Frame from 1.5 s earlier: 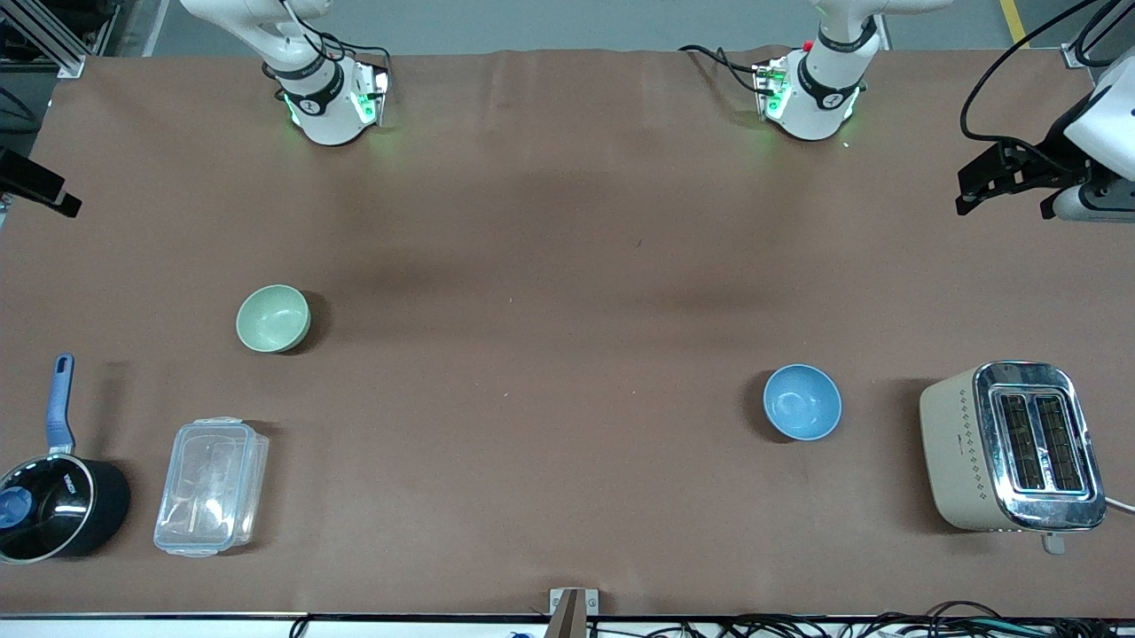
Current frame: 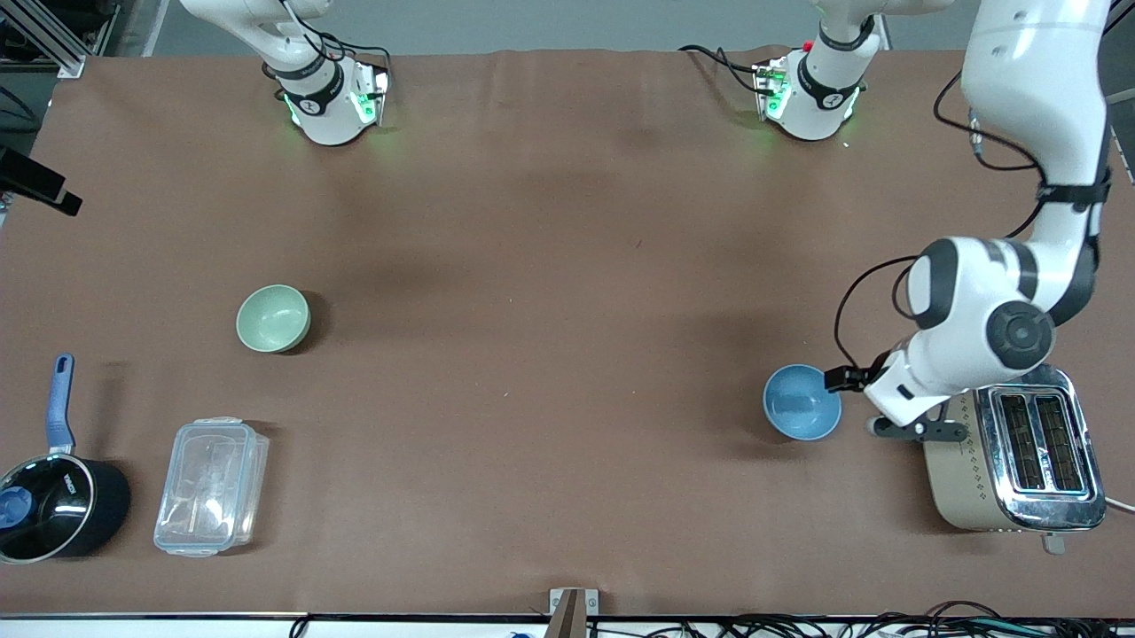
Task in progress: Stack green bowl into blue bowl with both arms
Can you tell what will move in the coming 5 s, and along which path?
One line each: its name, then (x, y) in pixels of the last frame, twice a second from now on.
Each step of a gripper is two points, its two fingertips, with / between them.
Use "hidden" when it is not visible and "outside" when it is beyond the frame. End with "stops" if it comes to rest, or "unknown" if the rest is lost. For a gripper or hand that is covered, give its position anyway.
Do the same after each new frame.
blue bowl: (802, 402) (801, 402) (782, 400) (646, 380) (576, 346) (565, 344) stops
green bowl: (273, 319) (273, 319) (273, 319) (273, 319) (273, 319) (273, 319) (276, 317) (258, 316) (417, 329) (533, 332) (567, 327)
robot's left gripper: (832, 388)/(885, 391) (819, 401)/(847, 402) (818, 405)/(820, 405) (676, 378)/(678, 378) (590, 334)/(593, 334) (585, 345)/(596, 344) (668, 383)/(722, 378) (844, 326)/(915, 320) (912, 268)/(994, 274) (915, 227)/(996, 232) (912, 228)/(992, 232)
robot's right gripper: (4, 197)/(77, 208) (4, 197)/(76, 208) (44, 219)/(111, 231) (158, 294)/(210, 303) (204, 303)/(248, 310) (226, 314)/(256, 320) (247, 313)/(250, 314) (222, 310)/(225, 311) (382, 315)/(385, 316) (510, 315)/(512, 316) (537, 314)/(539, 315)

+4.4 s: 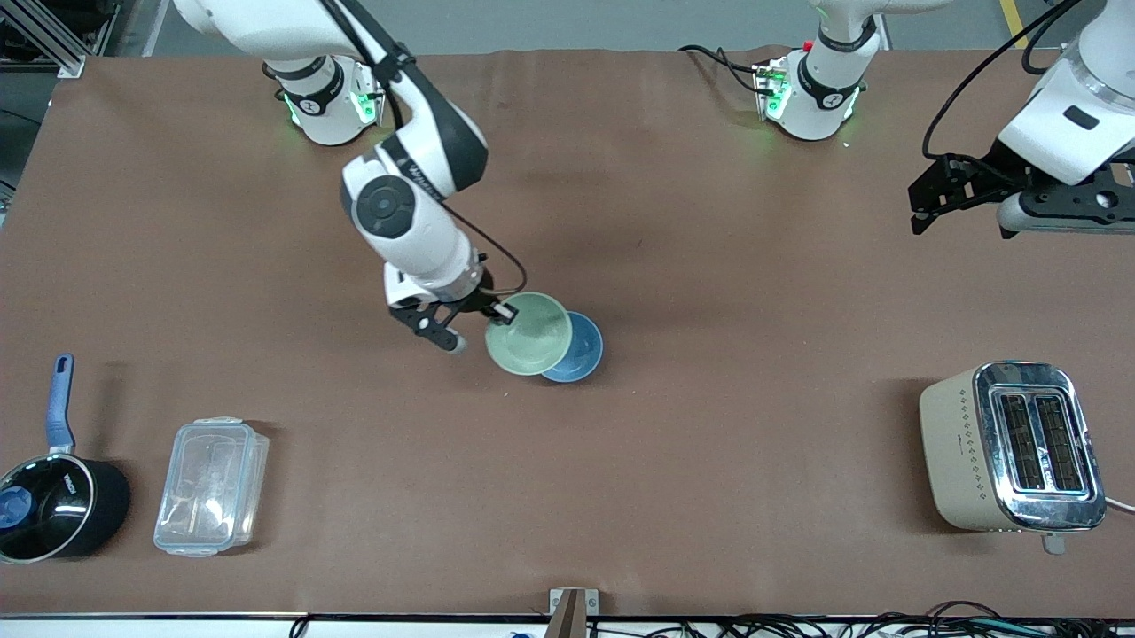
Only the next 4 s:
green bowl: (528, 333) (566, 328) (576, 325) (575, 329) (569, 337) stops
robot's left gripper: (918, 229)/(999, 233) (912, 228)/(992, 232) (931, 222)/(1012, 226) (945, 207)/(1027, 212) stops
robot's right gripper: (500, 318)/(502, 319) (537, 312)/(539, 313) (548, 312)/(550, 313) (546, 314)/(548, 316) (537, 324)/(541, 326) (532, 324)/(544, 332) (433, 325)/(477, 353) (194, 286)/(255, 308) (6, 208)/(81, 223)

